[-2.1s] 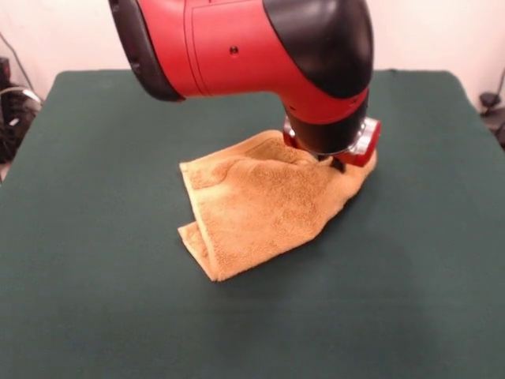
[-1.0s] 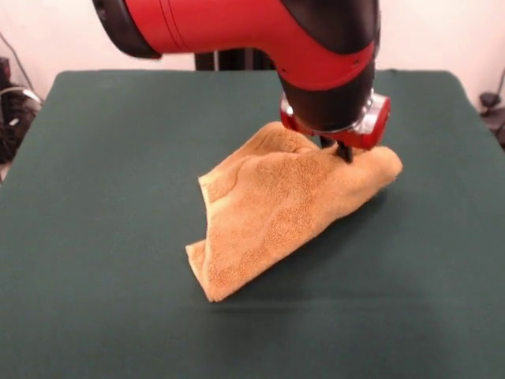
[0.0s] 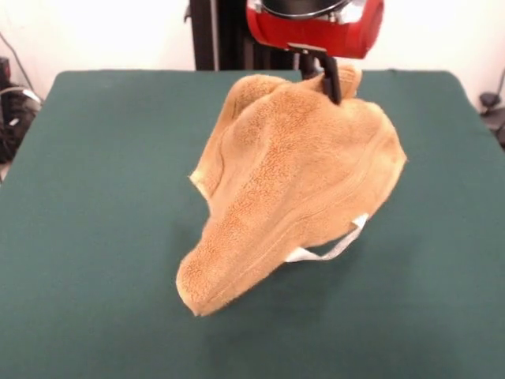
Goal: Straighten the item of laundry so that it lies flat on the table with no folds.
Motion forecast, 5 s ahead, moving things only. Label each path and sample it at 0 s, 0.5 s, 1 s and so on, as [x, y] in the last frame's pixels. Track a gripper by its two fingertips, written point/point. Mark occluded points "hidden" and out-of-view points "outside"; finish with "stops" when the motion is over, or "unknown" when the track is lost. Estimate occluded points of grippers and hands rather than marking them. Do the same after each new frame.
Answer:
orange towel: [290, 175] [297, 191] [314, 212] [330, 207] [329, 205] [328, 209] [330, 237] [332, 255] stops
gripper: [326, 102]/[326, 102] [323, 111]/[323, 111] [350, 131]/[350, 131] [364, 131]/[364, 131] [364, 129]/[364, 129] [363, 127]/[363, 127] [364, 128]/[360, 128] [382, 137]/[344, 130] [380, 138]/[342, 131] [344, 179]/[310, 170] [260, 217]/[234, 206]

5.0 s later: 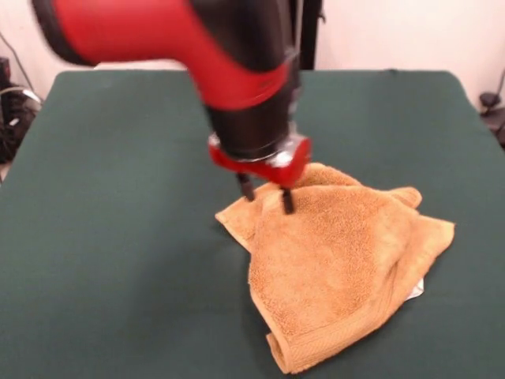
orange towel: [333, 258] [333, 258] [339, 261] stops
gripper: [267, 216]/[240, 205] [241, 219]/[218, 208] [255, 212]/[255, 212] [277, 216]/[263, 211] [278, 214]/[254, 206] [250, 196]/[227, 189] [242, 187]/[219, 180] [270, 189]/[245, 182] [296, 198]/[270, 192] [295, 198]/[270, 192] [276, 196]/[276, 196]

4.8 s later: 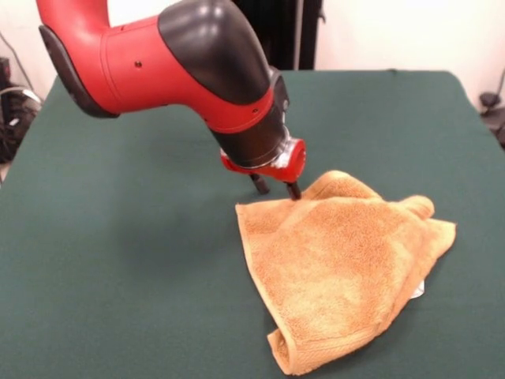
gripper: [295, 198]/[269, 193] [276, 196]/[276, 196] [276, 196]/[276, 196] [276, 195]/[276, 195] [276, 188]/[276, 188] [280, 179]/[280, 179] [306, 195]/[306, 195] [315, 201]/[315, 201] [285, 204]/[285, 204] [283, 207]/[283, 207] [291, 209]/[290, 209]

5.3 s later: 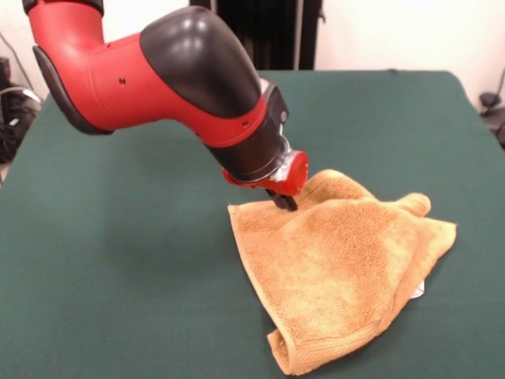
orange towel: [336, 261] [336, 261] [331, 259] [323, 256] [320, 254] [312, 249] [304, 245] stops
gripper: [290, 209]/[290, 209] [290, 209]/[290, 209] [278, 204]/[278, 204] [255, 201]/[255, 201] [244, 196]/[244, 196] [224, 193]/[224, 193] [212, 187]/[212, 187] [205, 172]/[205, 172] [185, 165]/[185, 165] [163, 153]/[163, 153] [178, 145]/[178, 145]

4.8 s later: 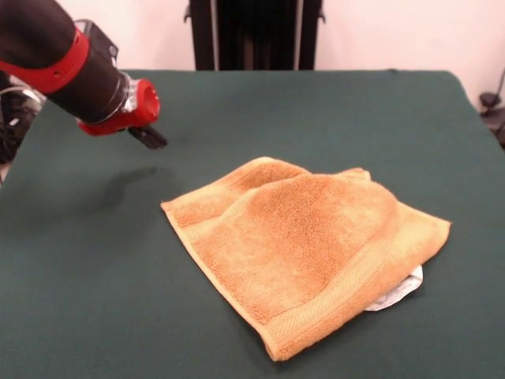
orange towel: [304, 245] [304, 245] [304, 245] [304, 245] [302, 246] [300, 245] [292, 243] [274, 233] [257, 226] [254, 224] [253, 224]
gripper: [162, 146]/[162, 146] [220, 152]/[220, 152] [273, 173]/[273, 173] [277, 192]/[277, 192] [269, 194]/[269, 194] [268, 193]/[268, 193] [257, 192]/[257, 192] [223, 185]/[223, 185] [205, 180]/[205, 180] stops

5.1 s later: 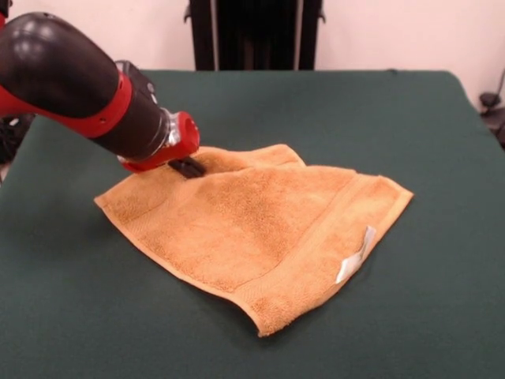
gripper: [200, 171]/[200, 171] [166, 75]/[166, 75] [213, 68]/[213, 68] [298, 128]/[298, 128] [333, 160]/[333, 160] [324, 130]/[324, 130] [298, 106]/[298, 106] [276, 122]/[276, 122] [271, 138]/[271, 138] [284, 155]/[284, 155] [288, 157]/[288, 157]

